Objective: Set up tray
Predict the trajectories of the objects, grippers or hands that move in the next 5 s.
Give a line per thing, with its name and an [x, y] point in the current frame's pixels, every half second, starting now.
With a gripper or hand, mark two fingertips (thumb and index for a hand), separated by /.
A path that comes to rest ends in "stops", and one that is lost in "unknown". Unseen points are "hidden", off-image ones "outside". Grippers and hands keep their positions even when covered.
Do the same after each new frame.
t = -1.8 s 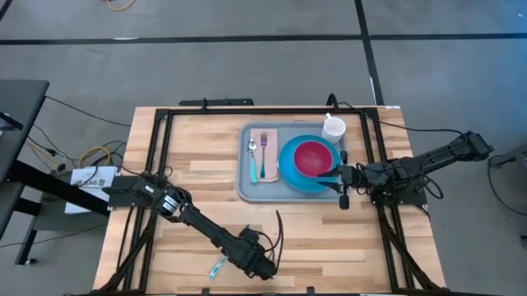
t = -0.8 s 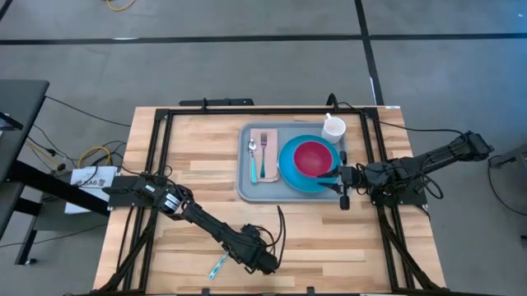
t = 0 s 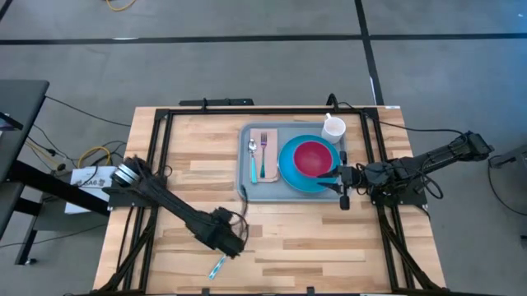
knife with light blue handle: [229, 252] [228, 252] [228, 253] [229, 254] [231, 247] [244, 214] [257, 181] [265, 161] stops
robot's left gripper: [213, 234]/[217, 237] [231, 250]/[235, 253] [231, 249]/[235, 252] [230, 251]/[233, 254] [232, 248]/[232, 249] [265, 205]/[266, 205] [267, 154]/[267, 154] [274, 156]/[274, 156] [269, 163]/[274, 166] [268, 158]/[273, 162] [263, 164]/[266, 166]

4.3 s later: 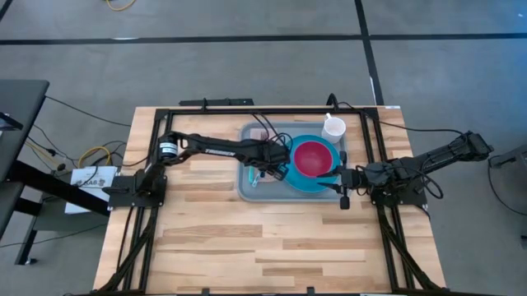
knife with light blue handle: [264, 164] [264, 164] [264, 164] [266, 164] [265, 160] [263, 157] [262, 155] stops
robot's left gripper: [268, 163]/[273, 166] [264, 160]/[268, 163] [262, 164]/[265, 166] [264, 165]/[265, 166] [266, 161]/[267, 161] [262, 155]/[264, 155] [260, 156]/[264, 156] [251, 156]/[253, 157] [248, 157]/[252, 159] [248, 159]/[252, 161] [247, 156]/[248, 157]

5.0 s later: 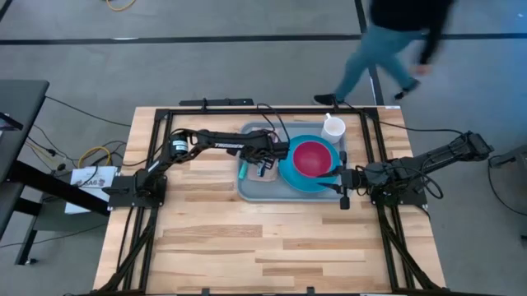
passer-by's hand: [415, 71]/[420, 75] [271, 53]/[276, 57] [127, 35]/[132, 39] [12, 21]/[17, 25] outside outside outside outside outside outside outside
robot's left gripper: [247, 156]/[248, 157] [254, 151]/[256, 151] [255, 150]/[258, 151] [256, 149]/[259, 150] [245, 144]/[248, 147] [223, 145]/[227, 149] [202, 153]/[205, 156] [219, 167]/[220, 171] [216, 157]/[216, 162] [198, 157]/[198, 162] [200, 165]/[200, 170]
robot's right gripper: [317, 183]/[317, 178] [317, 183]/[317, 178] [317, 183]/[317, 178] [317, 183]/[317, 178] [325, 175]/[326, 170] [352, 174]/[351, 168] [354, 189]/[351, 184] [343, 196]/[340, 192] [339, 188]/[337, 183] stops

